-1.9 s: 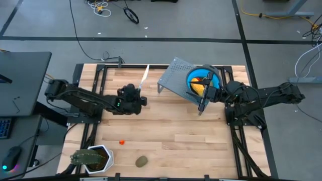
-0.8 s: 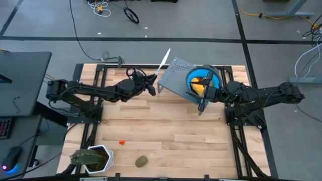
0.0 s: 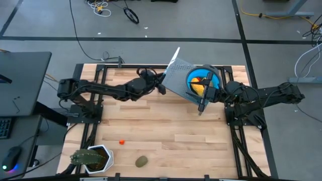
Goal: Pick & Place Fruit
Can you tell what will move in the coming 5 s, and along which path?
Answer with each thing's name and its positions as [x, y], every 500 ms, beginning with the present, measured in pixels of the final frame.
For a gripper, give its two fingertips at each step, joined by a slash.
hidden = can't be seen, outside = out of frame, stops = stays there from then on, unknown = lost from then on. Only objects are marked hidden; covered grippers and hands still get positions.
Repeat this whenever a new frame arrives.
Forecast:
silver table knife: [171, 63] [173, 63] [175, 63] [176, 61] [176, 58] [176, 57] [176, 52] [178, 55] [180, 61] [178, 66] [179, 68]
robot's left gripper: [164, 73]/[165, 74] [166, 73]/[168, 74] [167, 74]/[168, 75] [169, 71]/[170, 72] [169, 69]/[171, 71] [168, 67]/[170, 68] [169, 62]/[171, 63] [173, 66]/[175, 67] [173, 70]/[175, 71] [171, 74]/[172, 75] [170, 75]/[172, 76]

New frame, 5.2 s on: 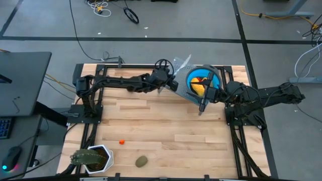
silver table knife: [180, 68] [181, 58] [182, 64] [180, 68] [179, 71] [178, 72] stops
robot's left gripper: [173, 75]/[174, 76] [173, 65]/[174, 66] [174, 70]/[176, 71] [172, 74]/[174, 74] [172, 76]/[174, 77] stops

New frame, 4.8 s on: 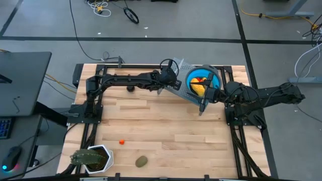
robot's left gripper: [170, 76]/[173, 78] [169, 70]/[172, 72] [163, 75]/[166, 78] [152, 81]/[155, 83] [143, 88]/[146, 90] [149, 104]/[151, 107] [141, 127]/[142, 130] [127, 130]/[129, 133] [120, 134]/[125, 139] [118, 135]/[124, 141] [119, 138]/[125, 144]
robot's right gripper: [187, 92]/[189, 83] [187, 93]/[189, 83] [188, 89]/[191, 80] [194, 87]/[197, 78] [193, 89]/[196, 79] stops

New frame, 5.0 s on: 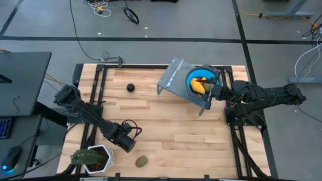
small orange fruit: hidden hidden hidden hidden hidden [169, 104] [176, 92] [179, 92] [180, 93] stops
robot's left gripper: [119, 138]/[125, 144] [119, 140]/[125, 145] [118, 141]/[124, 146] [119, 141]/[122, 144] [143, 130]/[145, 134] [167, 103]/[169, 108] [179, 89]/[180, 94] [181, 86]/[181, 91] [181, 87]/[181, 90] [183, 91]/[182, 94] [183, 91]/[182, 93]
robot's right gripper: [193, 90]/[196, 81] [193, 90]/[196, 81] [193, 90]/[196, 81] [193, 90]/[195, 81] [193, 90]/[196, 80] [193, 88]/[196, 79] [193, 89]/[196, 80] [190, 94]/[191, 84] [184, 98]/[183, 86] [178, 99]/[178, 86] [178, 98]/[178, 87]

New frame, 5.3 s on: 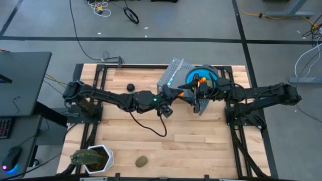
small orange fruit: [180, 94] [180, 93] [180, 91] [185, 82] [201, 72] [204, 74] [204, 81] stops
robot's left gripper: [183, 91]/[182, 93] [182, 91]/[182, 93] [182, 91]/[182, 94] [177, 82]/[178, 91] [165, 86]/[168, 95] [155, 91]/[157, 100] [144, 90]/[150, 97] [136, 88]/[143, 91] [126, 84]/[134, 86] [128, 87]/[136, 89] [126, 85]/[135, 87]
robot's right gripper: [178, 97]/[178, 87] [178, 95]/[178, 89] [178, 95]/[178, 89] [180, 84]/[182, 79] [199, 75]/[202, 71] [201, 75]/[206, 70] [198, 76]/[204, 68] [194, 83]/[199, 74] [194, 82]/[199, 73] [193, 80]/[198, 71] [191, 82]/[195, 73]

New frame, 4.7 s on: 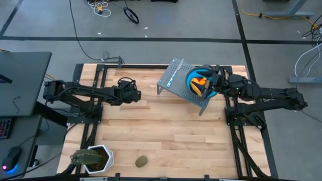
dark round fruit: hidden hidden hidden hidden hidden hidden hidden hidden [150, 78] [159, 88] [162, 95]
robot's left gripper: [128, 87]/[136, 89] [123, 83]/[135, 86] [126, 83]/[137, 86] [127, 85]/[138, 88] [127, 86]/[137, 88] [126, 86]/[136, 89] [130, 86]/[137, 88] [140, 83]/[146, 86] [152, 70]/[158, 79] [161, 83]/[163, 92] [163, 90]/[165, 98]
robot's right gripper: [192, 81]/[196, 72] [190, 83]/[194, 74] [190, 85]/[194, 76] [190, 82]/[194, 72] [190, 83]/[194, 73] [190, 83]/[193, 73] [190, 83]/[193, 73] [190, 83]/[193, 74] [189, 83]/[193, 73] [177, 91]/[178, 80] [174, 97]/[174, 83]

